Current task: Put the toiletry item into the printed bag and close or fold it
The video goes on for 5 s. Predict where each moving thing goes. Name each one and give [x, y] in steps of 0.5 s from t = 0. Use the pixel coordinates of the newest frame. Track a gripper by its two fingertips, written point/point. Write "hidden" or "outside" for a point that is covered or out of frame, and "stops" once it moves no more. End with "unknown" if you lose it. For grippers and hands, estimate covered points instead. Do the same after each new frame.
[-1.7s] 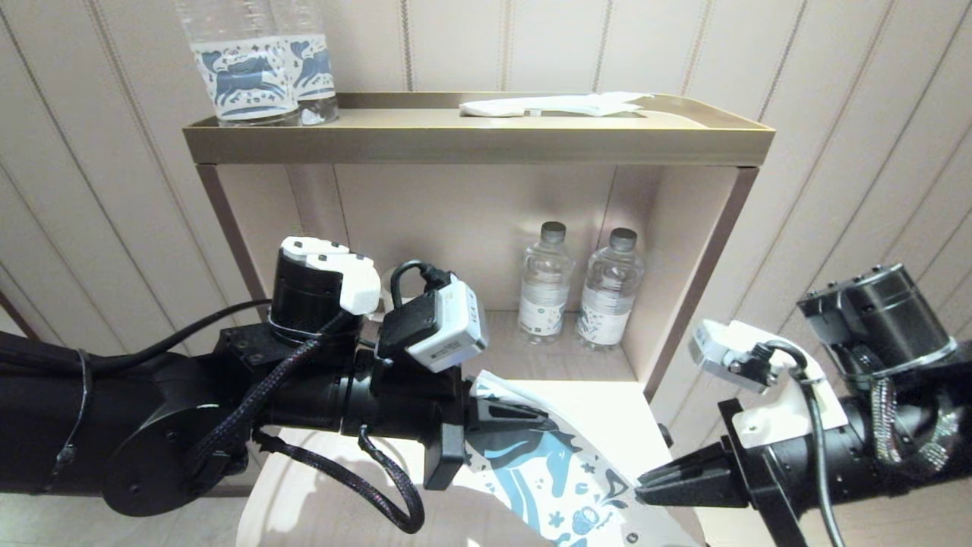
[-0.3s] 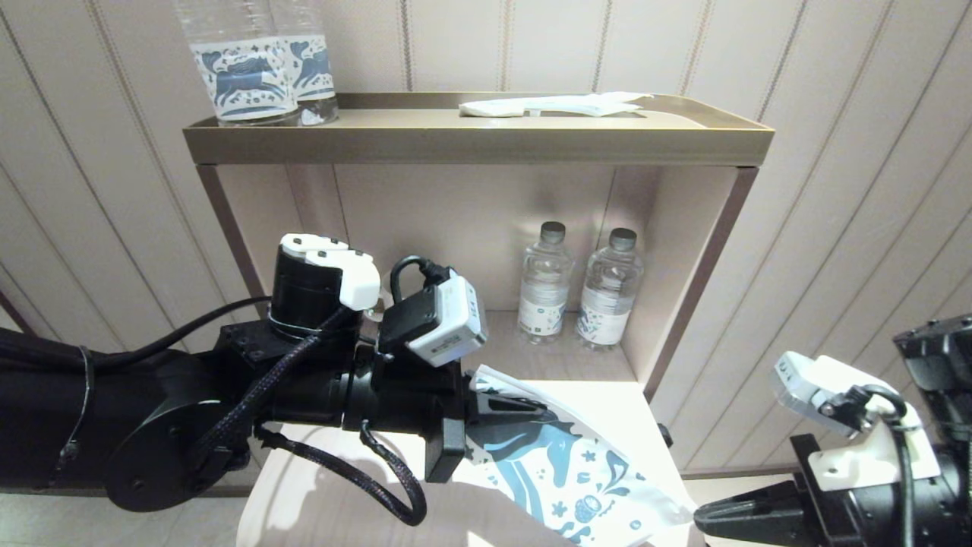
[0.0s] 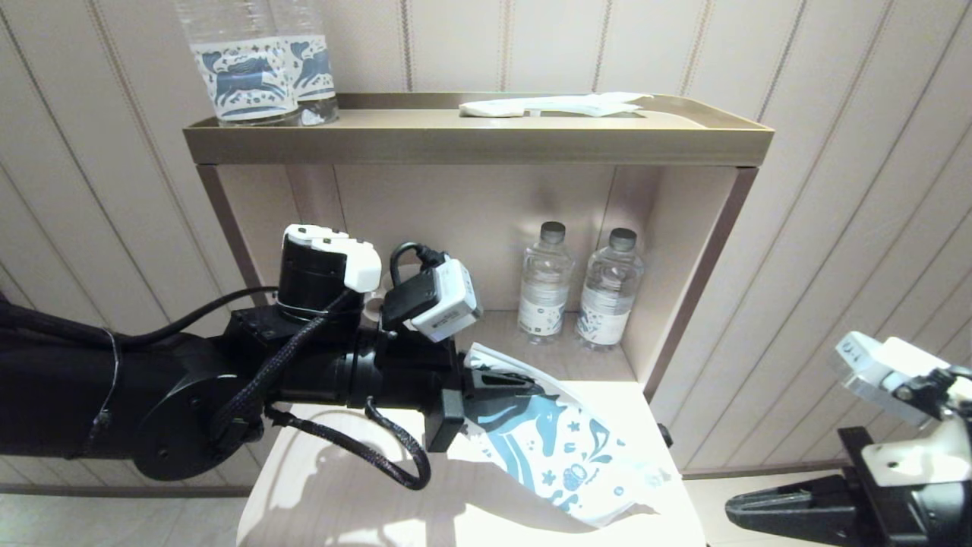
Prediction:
white bag with blue print: [559, 439] [513, 410] [468, 381] [469, 396] [469, 413] stops
robot's left gripper: [531, 376]/[531, 378] [473, 341]/[474, 342] [437, 329]/[465, 349] [406, 321]/[457, 356] [338, 385]/[372, 413] [136, 488]/[139, 488] outside outside outside outside outside
robot's right gripper: [729, 509]/[729, 506] [802, 526]/[802, 523] [828, 538]/[828, 535] outside/[835, 544] outside outside outside outside outside outside outside

